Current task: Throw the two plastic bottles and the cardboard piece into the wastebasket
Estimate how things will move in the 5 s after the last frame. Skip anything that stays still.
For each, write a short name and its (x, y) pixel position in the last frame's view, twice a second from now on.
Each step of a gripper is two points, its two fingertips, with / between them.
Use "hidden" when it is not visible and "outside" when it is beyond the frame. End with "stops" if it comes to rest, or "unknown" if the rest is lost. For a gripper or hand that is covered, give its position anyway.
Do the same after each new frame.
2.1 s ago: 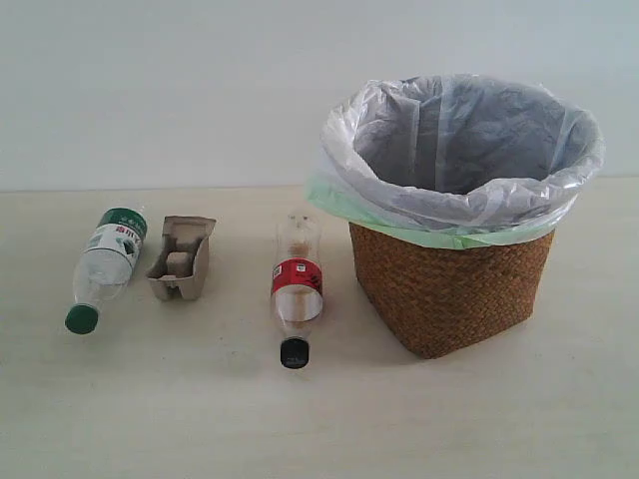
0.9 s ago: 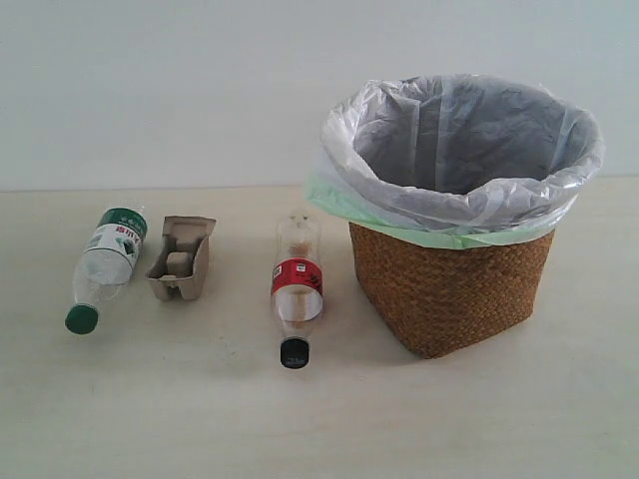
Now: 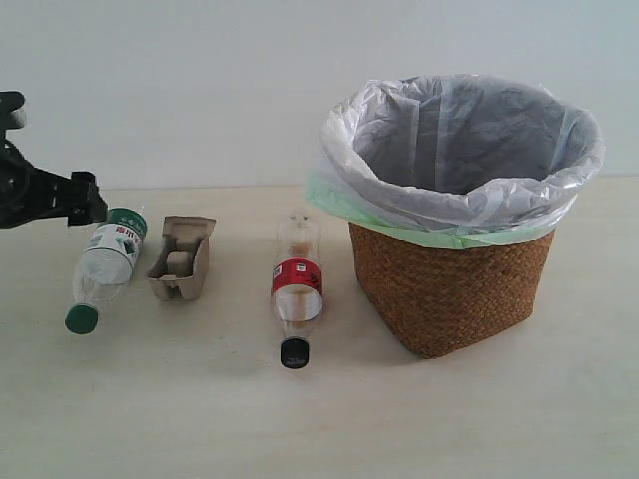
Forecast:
green-label plastic bottle: (108, 264) (106, 265) (106, 265) (110, 264) (85, 239) (56, 146) (122, 124) (200, 139) (145, 325) (109, 428) (102, 433)
robot's left gripper: (13, 214)/(101, 213) (52, 255)/(129, 257) (57, 256)/(132, 260) (97, 270)/(140, 274) (79, 253)/(123, 261) outside (65, 143)/(117, 150) (276, 5)/outside (228, 61)/(288, 79) (138, 296)/(161, 351) (101, 391)/(91, 477)

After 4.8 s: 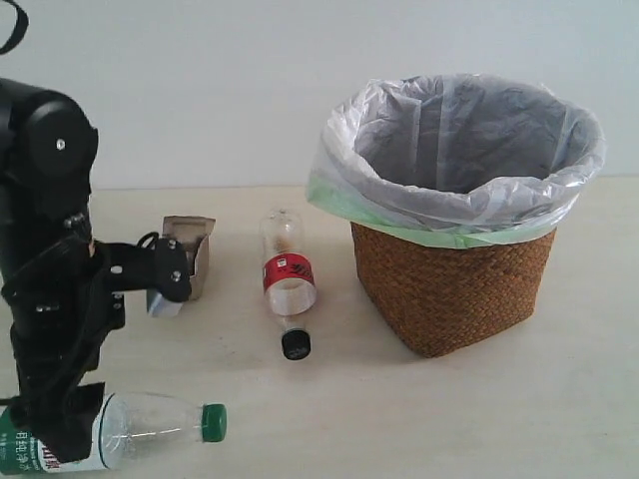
green-label plastic bottle: (102, 433) (103, 433) hidden hidden hidden (417, 52) (421, 152) hidden hidden hidden hidden
robot's left gripper: (84, 375)/(76, 455) (117, 392)/(111, 472) (92, 356)/(91, 414) outside outside outside outside (164, 43)/(261, 83) (202, 232)/(286, 239) (245, 273)/(322, 264) (257, 280)/(330, 265)

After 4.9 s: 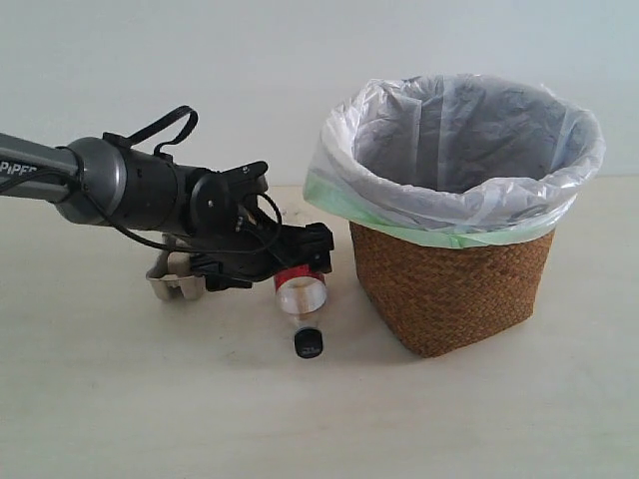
red-label plastic bottle: (300, 278) (294, 280) (282, 280) (270, 209) (258, 138) (281, 195) (329, 417) (261, 459) (202, 471) (159, 348) (106, 208)
robot's left gripper: (255, 283)/(329, 269) (259, 291)/(331, 277) (268, 291)/(309, 287) (144, 162)/(195, 165) outside/(38, 60) outside (334, 25)/(420, 19) (186, 305)/(257, 329) (197, 438)/(269, 465) (235, 376)/(273, 393) (33, 141)/(85, 154)

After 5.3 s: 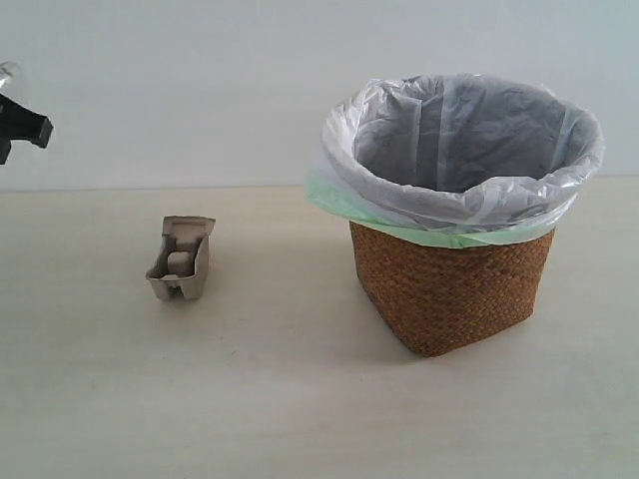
red-label plastic bottle: hidden (353, 0) (449, 150) (484, 205) stops
brown cardboard piece: (182, 257) (182, 257) (182, 257) (182, 257) (182, 257) (182, 257) (187, 257) (192, 256) (196, 254) (162, 196) (87, 74)
robot's left gripper: outside (293, 35)/(325, 16) outside outside (49, 83)/(152, 119) (130, 221)/(213, 237) (137, 274)/(211, 289) (174, 281)/(217, 288) (183, 281)/(218, 283) (185, 284)/(220, 286) (70, 105)/(115, 121)

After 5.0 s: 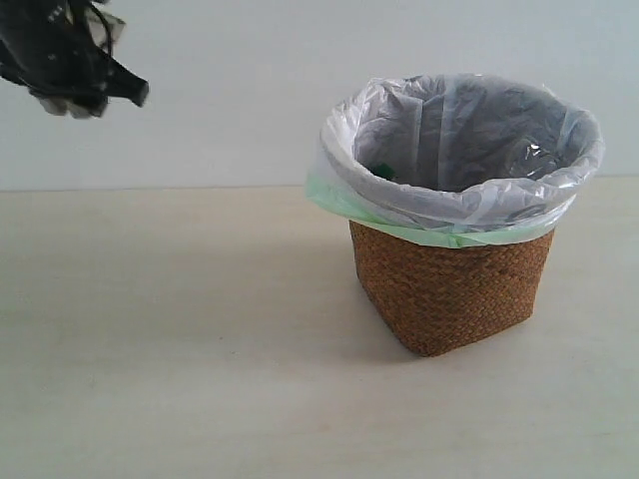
brown cardboard piece: (82, 66) (57, 67) (387, 0) hidden hidden hidden hidden hidden hidden hidden hidden
robot's left gripper: (54, 92)/(101, 109) (24, 92)/(73, 110) outside outside outside outside outside outside outside outside outside

